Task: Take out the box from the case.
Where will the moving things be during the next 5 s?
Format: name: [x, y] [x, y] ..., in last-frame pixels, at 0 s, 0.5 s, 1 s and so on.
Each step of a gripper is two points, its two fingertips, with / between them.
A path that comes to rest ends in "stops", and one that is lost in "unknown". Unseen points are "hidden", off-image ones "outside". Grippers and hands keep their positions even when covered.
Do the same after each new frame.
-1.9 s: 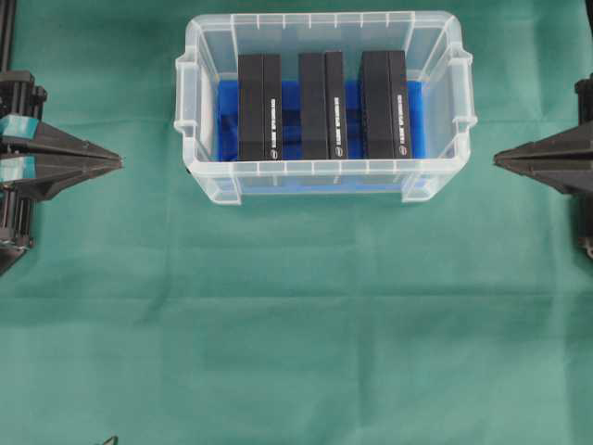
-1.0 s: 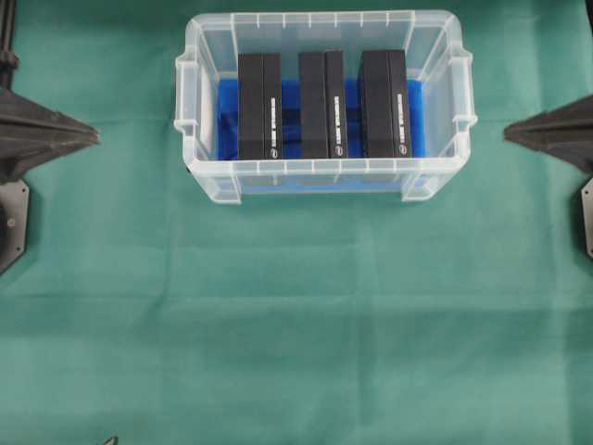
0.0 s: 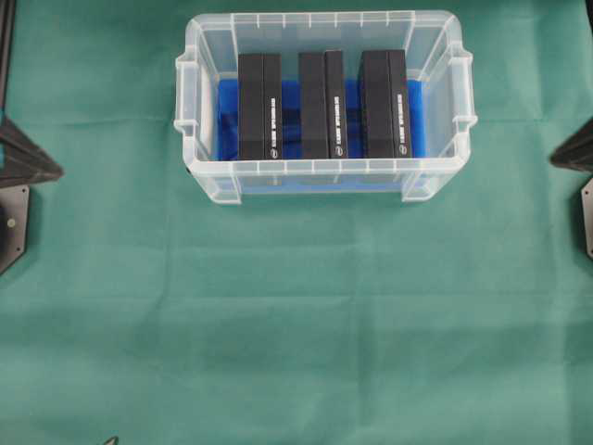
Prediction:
robot's left gripper: [57, 168]/[57, 169] [15, 179]/[15, 180] outside outside outside/[4, 109] outside/[20, 77] outside/[25, 76] stops
robot's right gripper: [554, 166]/[554, 163] outside outside outside outside [579, 48]/[582, 48] [544, 54]/outside [546, 55]/outside [547, 56]/outside [526, 56]/outside [435, 48]/[509, 50]

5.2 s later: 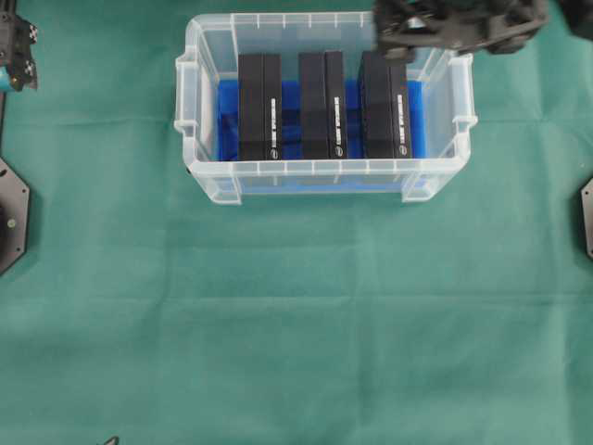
robot's right gripper: [395, 46]/[469, 47] [309, 60]/[381, 63] [280, 67]/[351, 69] [284, 68]/[355, 70] [284, 68]/[355, 69] [284, 69]/[355, 70] [284, 69]/[355, 70] [290, 74]/[359, 73] [291, 83]/[358, 81] [290, 93]/[356, 90] [290, 108]/[353, 106]

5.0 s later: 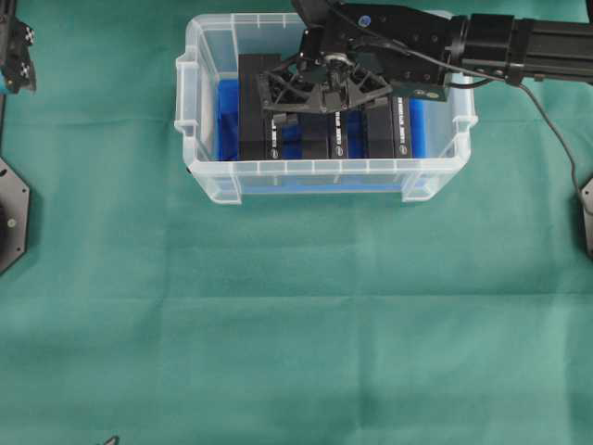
black rectangular box: [322, 109] [323, 109] [325, 109] [327, 109] [330, 104] [332, 91] [331, 69] [338, 62] stops
robot's right gripper: [290, 108]/[353, 106] [289, 110]/[351, 108] [300, 109]/[344, 109] [303, 109]/[347, 109] [305, 98]/[351, 98] [303, 73]/[354, 74] [301, 47]/[357, 49] [305, 38]/[365, 40] stops

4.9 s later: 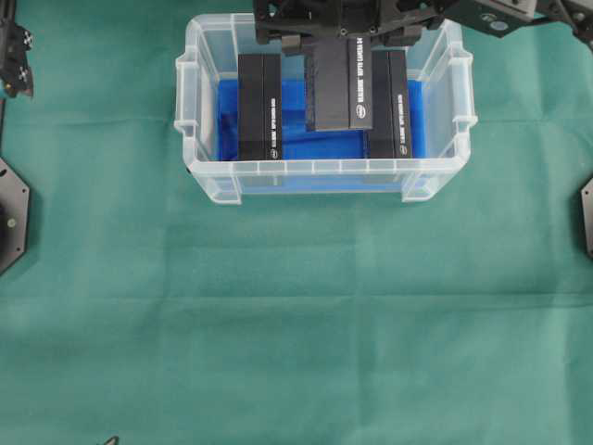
black rectangular box: [338, 63] [338, 63] [337, 109] [335, 192] [339, 262] [340, 277] [337, 287] [335, 296] [332, 304] [330, 305] [326, 291]
robot's left gripper: outside/[31, 79] outside/[30, 79] outside/[27, 81] outside/[27, 81] outside/[20, 80] stops
robot's right gripper: [306, 37]/[365, 40] [306, 37]/[365, 40] [301, 78]/[362, 78] [300, 157]/[362, 156] [307, 245]/[372, 246] [307, 256]/[371, 257] [308, 257]/[370, 258] [300, 276]/[354, 277] [309, 293]/[357, 295] [307, 296]/[354, 295] [296, 287]/[361, 286]

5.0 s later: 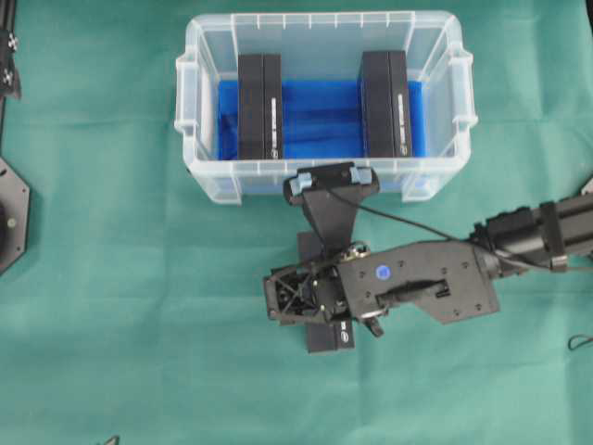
robot's left gripper: outside/[18, 81] outside/[18, 81] outside/[18, 81] outside/[18, 81] outside/[20, 87] outside/[21, 85] outside/[23, 85] outside/[23, 85] outside/[23, 85] outside/[24, 85] outside/[38, 86]
robot's right gripper: [296, 287]/[361, 286] [298, 282]/[365, 281] [293, 264]/[369, 264] [293, 257]/[371, 257] [349, 261]/[427, 259] [489, 237]/[566, 236] [535, 222]/outside [526, 176]/outside [525, 79]/outside [532, 66]/outside [532, 66]/outside

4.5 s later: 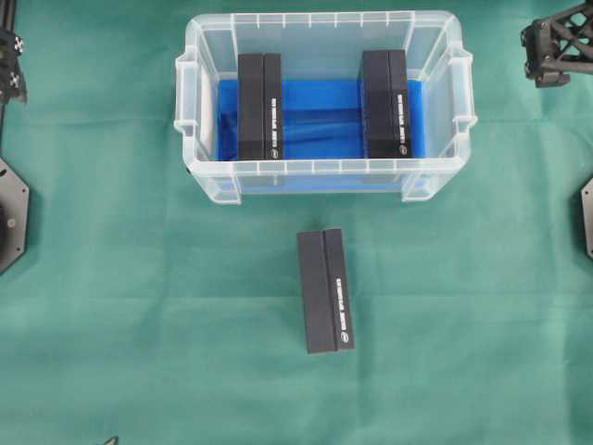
robot's left gripper: outside/[23, 85] outside/[39, 85] [56, 69]/[122, 72] [171, 64]/[238, 70] [223, 63]/[291, 68] [223, 71]/[291, 75] [223, 71]/[291, 74] [222, 69]/[290, 72] [225, 69]/[292, 72] [226, 78]/[288, 80] [236, 91]/[294, 93]
robot's right gripper: [532, 65]/outside [532, 66]/outside [532, 67]/outside [532, 67]/outside [534, 69]/outside [533, 68]/outside [532, 68]/outside [531, 67]/outside [532, 70]/outside [534, 76]/outside [531, 78]/outside

